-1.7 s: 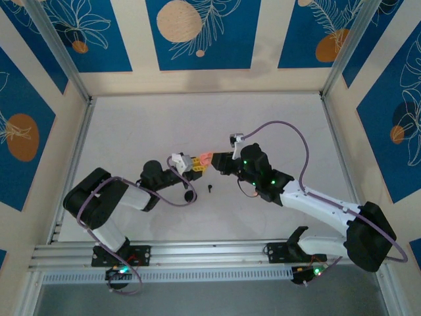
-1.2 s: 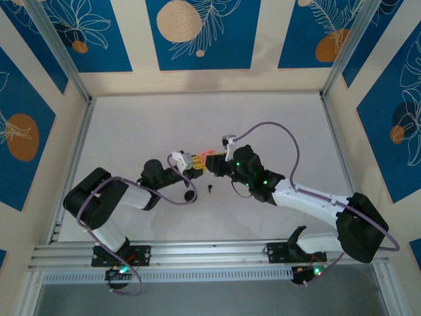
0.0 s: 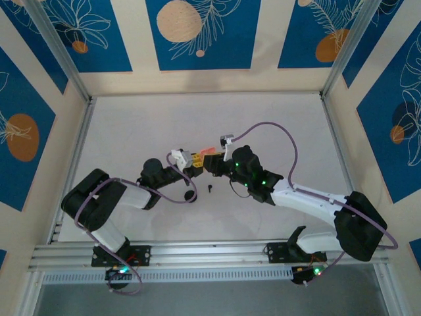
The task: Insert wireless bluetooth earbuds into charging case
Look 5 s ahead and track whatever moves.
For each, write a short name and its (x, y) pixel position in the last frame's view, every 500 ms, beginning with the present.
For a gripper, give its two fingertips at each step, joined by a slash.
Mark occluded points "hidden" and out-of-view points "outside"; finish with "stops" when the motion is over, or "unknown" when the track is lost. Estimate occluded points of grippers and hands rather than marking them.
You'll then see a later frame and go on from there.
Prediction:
pink charging case: (208, 154) (208, 154) (208, 155) (208, 155) (209, 156) (209, 157) (209, 157) (208, 157) (208, 159) (208, 162) (208, 164)
pink earbud: (205, 157) (205, 158) (205, 158) (206, 158) (206, 159) (206, 159) (206, 160) (205, 160) (205, 162) (205, 165) (204, 166)
robot's left gripper: (206, 158)/(207, 161) (206, 159)/(207, 162) (206, 159)/(208, 162) (207, 160)/(208, 162) (207, 161)/(209, 163) (207, 158)/(209, 161) (207, 159)/(209, 162) (208, 159)/(209, 162) (207, 159)/(209, 163) (206, 163)/(207, 167) (205, 168)/(206, 171)
robot's right gripper: (207, 153)/(212, 152) (208, 154)/(213, 153) (210, 154)/(216, 153) (208, 155)/(214, 154) (207, 155)/(215, 153) (216, 150)/(223, 149) (212, 154)/(217, 156) (210, 155)/(214, 156) (210, 156)/(212, 156) (221, 155)/(227, 157) (255, 178)/(264, 182)

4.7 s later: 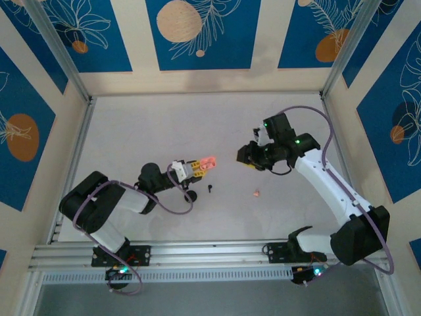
robot's right gripper: (240, 158)/(247, 161) (255, 182)/(264, 186) (257, 188)/(265, 191) (251, 186)/(258, 188) (244, 184)/(250, 185) (253, 183)/(263, 187) (251, 189)/(261, 193) (249, 187)/(258, 191) (252, 186)/(262, 190) (250, 186)/(258, 189) (251, 187)/(258, 190)

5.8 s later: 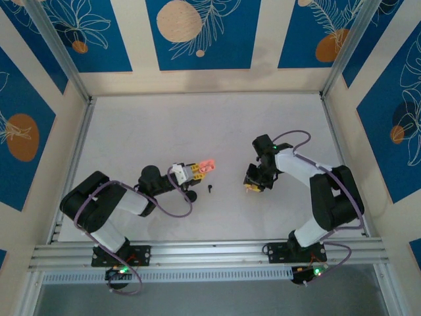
pink charging case: (207, 166) (208, 168) (209, 167) (209, 165) (209, 164) (209, 163) (208, 162) (207, 161) (203, 157) (187, 155) (177, 153)
pink earbud: (248, 189) hidden hidden hidden hidden hidden hidden (217, 183) (209, 173) (205, 170) (205, 170)
pink earbud: (204, 169) (205, 171) (206, 169) (206, 168) (205, 166) (205, 166) (205, 164) (204, 163) (201, 160) (185, 158) (176, 157)
robot's left gripper: (204, 168)/(205, 172) (206, 170)/(207, 173) (206, 169)/(208, 172) (207, 167)/(208, 170) (207, 167)/(208, 170) (206, 165)/(208, 169) (206, 164)/(208, 167) (206, 164)/(208, 167) (203, 160)/(205, 163) (184, 158)/(187, 160) (175, 156)/(177, 159)
robot's right gripper: (251, 184)/(256, 186) (237, 165)/(242, 167) (222, 158)/(227, 158) (220, 158)/(225, 158) (219, 155)/(224, 155) (219, 156)/(224, 156) (215, 158)/(225, 158) (219, 148)/(232, 148) (226, 162)/(238, 164) (215, 164)/(225, 156) (212, 172)/(213, 162)

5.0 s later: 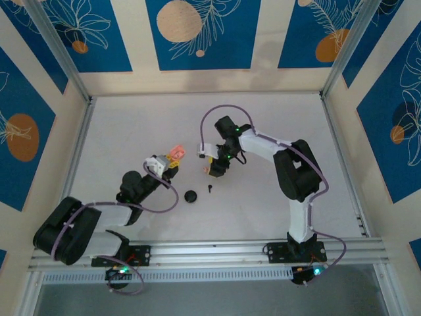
pink charging case: (177, 153) (175, 155) (175, 155) (177, 156) (187, 154) (203, 149) (209, 147) (209, 144) stops
pink earbud: (205, 170) (205, 170) hidden hidden hidden (219, 153) (218, 144) (213, 142) stops
pink earbud: (176, 157) (174, 159) (174, 159) (176, 159) (185, 157) (201, 153) (206, 151) (207, 147) stops
robot's left gripper: (175, 156)/(177, 159) (173, 158)/(175, 160) (173, 159)/(176, 161) (174, 159)/(176, 161) (185, 158)/(187, 160) (201, 153)/(203, 156) (207, 152)/(209, 154) (208, 149)/(210, 152) stops
robot's right gripper: (212, 172)/(213, 161) (211, 171)/(209, 160) (208, 170)/(207, 163) (208, 169)/(207, 165) (212, 158)/(214, 154) (220, 148)/(222, 144) (220, 138)/(222, 135) (216, 136)/(219, 133) (216, 135)/(218, 132) (217, 138)/(220, 134) (216, 141)/(220, 136)

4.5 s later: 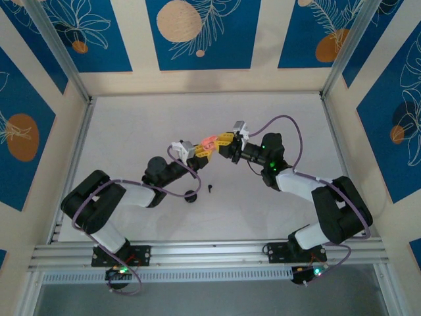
pink charging case: (210, 143) (210, 143) (210, 143) (214, 149) (217, 154) (218, 157) (219, 158) (220, 159) (221, 160) (222, 161) (224, 160)
pink earbud: (214, 144) (214, 144) (214, 144) (218, 151) (221, 156) hidden hidden hidden hidden hidden hidden
pink earbud: (207, 146) (207, 146) (207, 146) (211, 153) (214, 157) hidden hidden hidden hidden hidden hidden
robot's left gripper: (208, 148)/(210, 150) (209, 148)/(211, 151) (209, 147)/(211, 150) (212, 152)/(214, 155) (216, 159)/(217, 162) (216, 159)/(217, 162) (216, 159)/(217, 162) (216, 160)/(217, 164) (216, 161)/(217, 164) (216, 158)/(218, 167) (203, 151)/(213, 169)
robot's right gripper: (217, 138)/(220, 134) (216, 141)/(220, 136) (217, 144)/(222, 136) (228, 142)/(234, 135) (227, 154)/(231, 139) (222, 164)/(223, 149) (227, 164)/(227, 152) (230, 162)/(231, 150) (224, 164)/(224, 155) (224, 162)/(224, 157) (232, 162)/(233, 158)

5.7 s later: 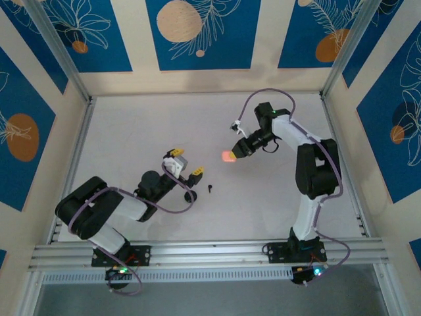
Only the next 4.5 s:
pink charging case: (229, 157) (236, 155) (243, 154) (244, 155) (245, 156) (245, 156) (245, 156) hidden hidden hidden
robot's left gripper: (184, 151)/(201, 165) (184, 154)/(201, 167) (185, 153)/(202, 166) (186, 152)/(203, 165) (186, 153)/(202, 165) (186, 153)/(202, 165) (183, 151)/(198, 160) (170, 163)/(185, 165) (169, 182)/(184, 184) (180, 189)/(194, 192)
robot's right gripper: (234, 156)/(236, 155) (239, 155)/(241, 154) (248, 154)/(250, 153) (249, 155)/(251, 155) (248, 156)/(253, 155) (248, 153)/(256, 152) (249, 141)/(260, 138) (235, 150)/(248, 149) (234, 156)/(248, 156) (232, 159)/(246, 159)

